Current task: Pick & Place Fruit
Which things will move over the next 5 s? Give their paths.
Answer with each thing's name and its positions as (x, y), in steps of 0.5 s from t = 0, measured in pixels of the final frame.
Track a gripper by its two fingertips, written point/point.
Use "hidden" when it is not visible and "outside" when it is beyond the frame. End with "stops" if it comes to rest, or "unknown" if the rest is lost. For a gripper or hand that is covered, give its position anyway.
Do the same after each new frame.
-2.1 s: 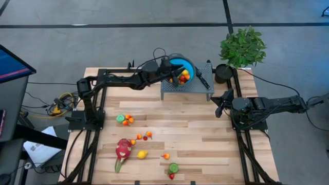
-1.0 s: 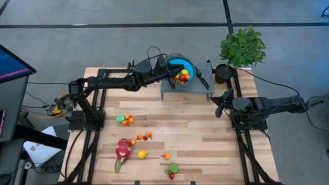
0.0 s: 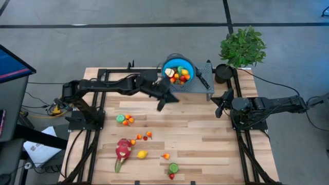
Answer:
robot's left gripper: (179, 101)/(179, 101) (160, 112)/(160, 112) (143, 116)/(143, 116) (146, 112)/(146, 112) (151, 113)/(151, 113) (155, 115)/(155, 115) (160, 119)/(160, 119) (133, 116)/(134, 117) (130, 115)/(130, 115) (127, 113)/(131, 115) (125, 112)/(133, 115)

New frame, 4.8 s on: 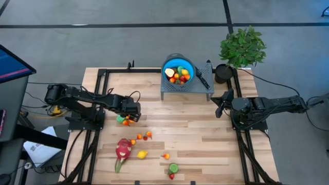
robot's left gripper: (126, 112)/(132, 115) (125, 111)/(133, 115) (120, 115)/(127, 118) (122, 113)/(129, 115) (124, 106)/(131, 107) (123, 105)/(129, 105) (124, 107)/(130, 107) (124, 108)/(130, 108) (125, 108)/(130, 108) (126, 107)/(129, 107) (140, 104)/(142, 104)

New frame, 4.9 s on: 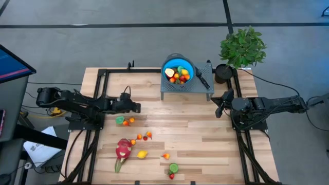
small orange-red fruit: hidden (151, 100) (158, 90) (165, 81) (172, 71) (176, 68) stops
robot's left gripper: (136, 105)/(139, 105) (152, 99)/(153, 101) (155, 89)/(156, 92) (161, 80)/(163, 83) (173, 69)/(175, 72) (178, 68)/(180, 71) (174, 62)/(179, 67) (178, 68)/(181, 72) (174, 86)/(175, 88) (161, 98)/(161, 100) (159, 99)/(159, 99)

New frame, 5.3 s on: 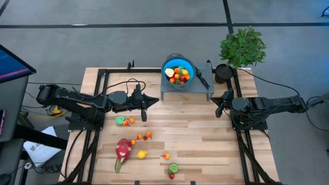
robot's left gripper: (159, 99)/(159, 100) (153, 109)/(153, 109) (146, 110)/(146, 110) (142, 115)/(142, 115) (130, 117)/(130, 117) (127, 116)/(133, 118) (126, 114)/(135, 118) (127, 115)/(135, 119) (127, 117)/(135, 121) stops

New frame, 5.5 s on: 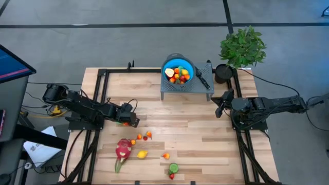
small orange-yellow fruit: hidden hidden hidden (151, 108) (153, 97) (158, 89) (163, 82) (172, 75) (181, 68) (183, 74) (183, 78)
robot's left gripper: (130, 118)/(133, 119) (135, 118)/(138, 119) (148, 114)/(149, 116) (153, 109)/(155, 111) (156, 95)/(157, 98) (156, 85)/(158, 88) (165, 79)/(167, 82) (175, 69)/(177, 72) (183, 65)/(185, 68) (185, 65)/(187, 69) (184, 63)/(188, 70)

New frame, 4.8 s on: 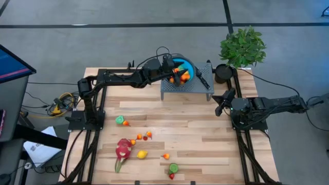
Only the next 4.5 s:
robot's left gripper: (185, 63)/(188, 69) (182, 68)/(185, 73) (174, 93)/(174, 95) (169, 110)/(169, 110) (156, 118)/(156, 118) (161, 110)/(161, 110) (168, 122)/(168, 122) (158, 127)/(158, 127) (154, 132)/(154, 132) (155, 129)/(154, 133)

